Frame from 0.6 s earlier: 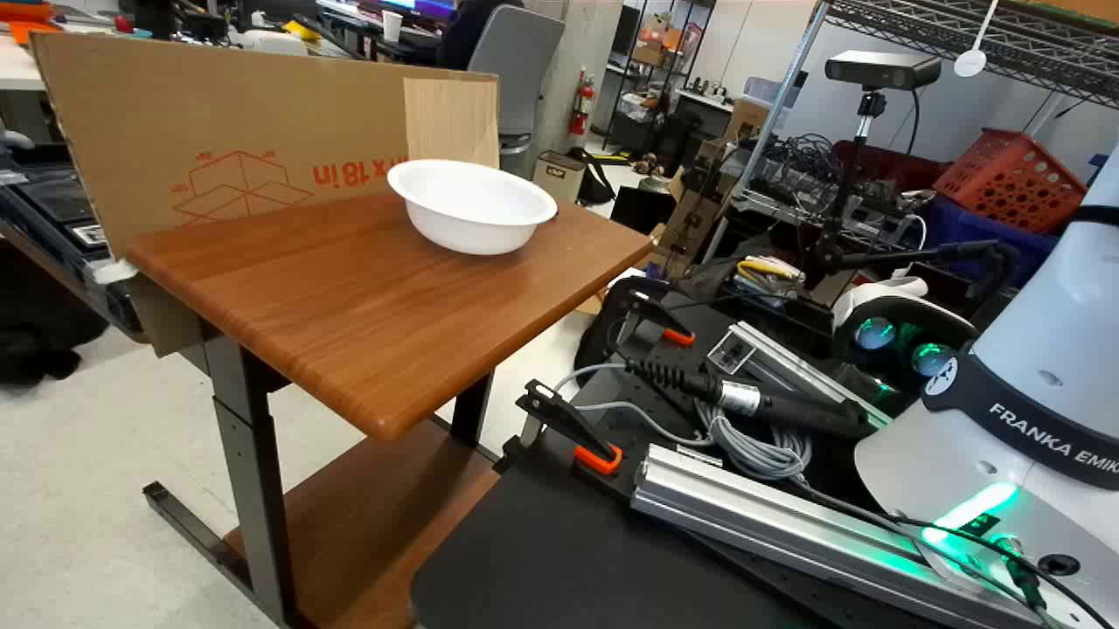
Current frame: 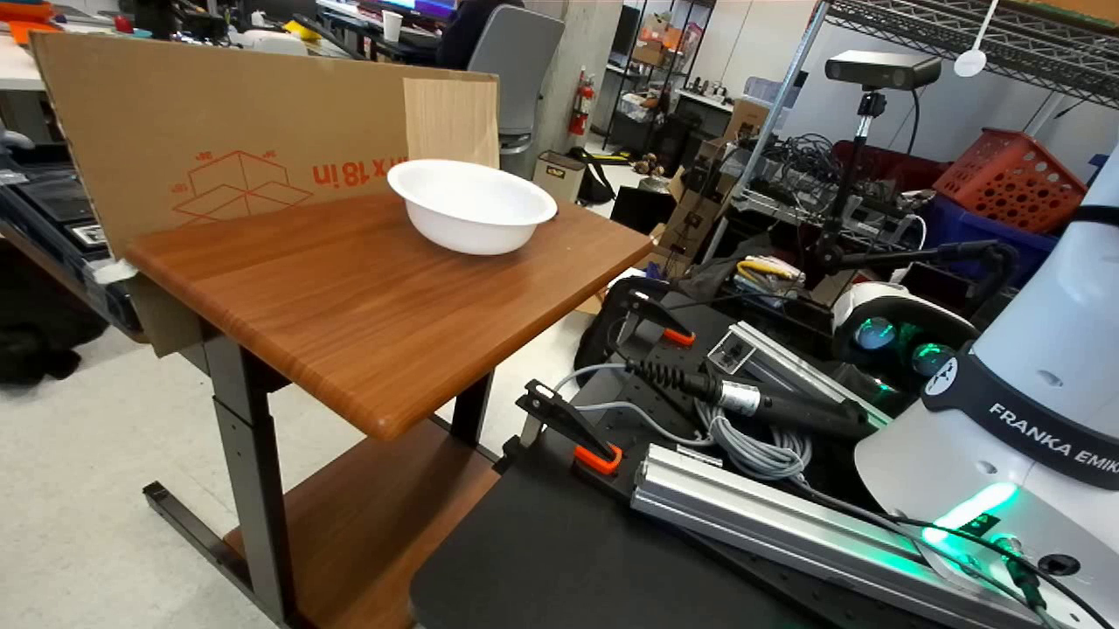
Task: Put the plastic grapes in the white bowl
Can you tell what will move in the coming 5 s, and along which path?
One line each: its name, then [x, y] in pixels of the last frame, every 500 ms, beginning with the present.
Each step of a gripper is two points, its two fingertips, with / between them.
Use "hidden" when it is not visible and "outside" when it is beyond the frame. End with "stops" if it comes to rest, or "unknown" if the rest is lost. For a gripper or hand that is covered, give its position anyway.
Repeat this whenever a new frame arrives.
gripper: outside outside outside [605, 66]/[550, 62] [613, 73]/[559, 75] [610, 76]/[574, 85] [578, 107]/[546, 123] [554, 130]/[532, 147] [560, 135]/[546, 148] [557, 156]/[541, 169] [542, 190]/[524, 201]

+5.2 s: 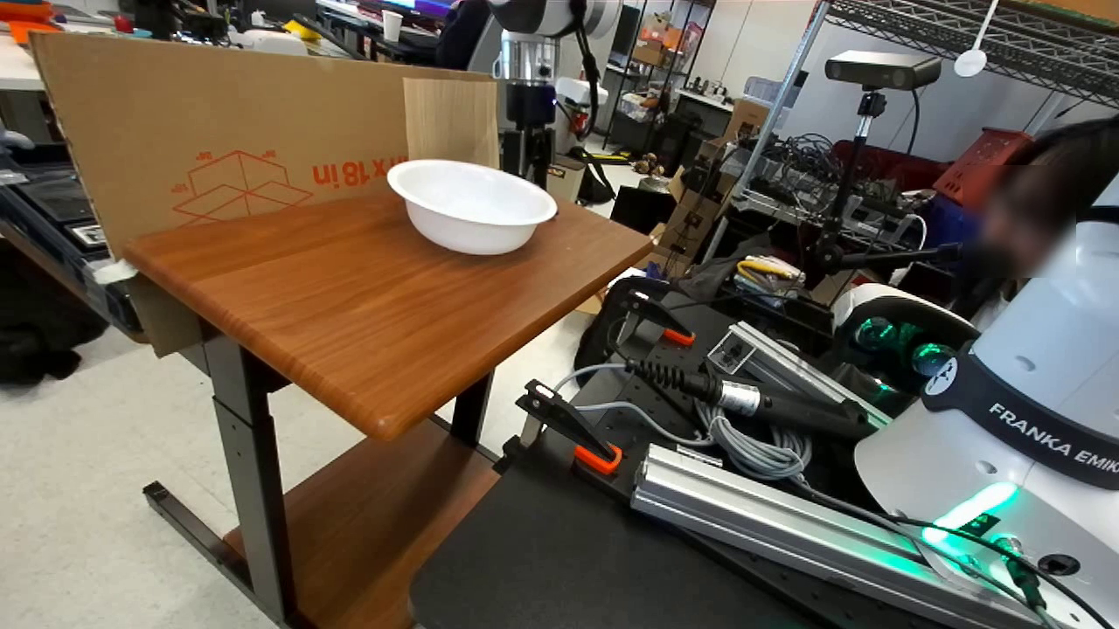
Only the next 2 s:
purple plastic grapes: hidden hidden [530, 175] [516, 182] [502, 189]
gripper: [540, 190]/[521, 200] [537, 201]/[526, 205] [527, 180]/[517, 184] [486, 127]/[476, 131] [476, 174]/[467, 179]

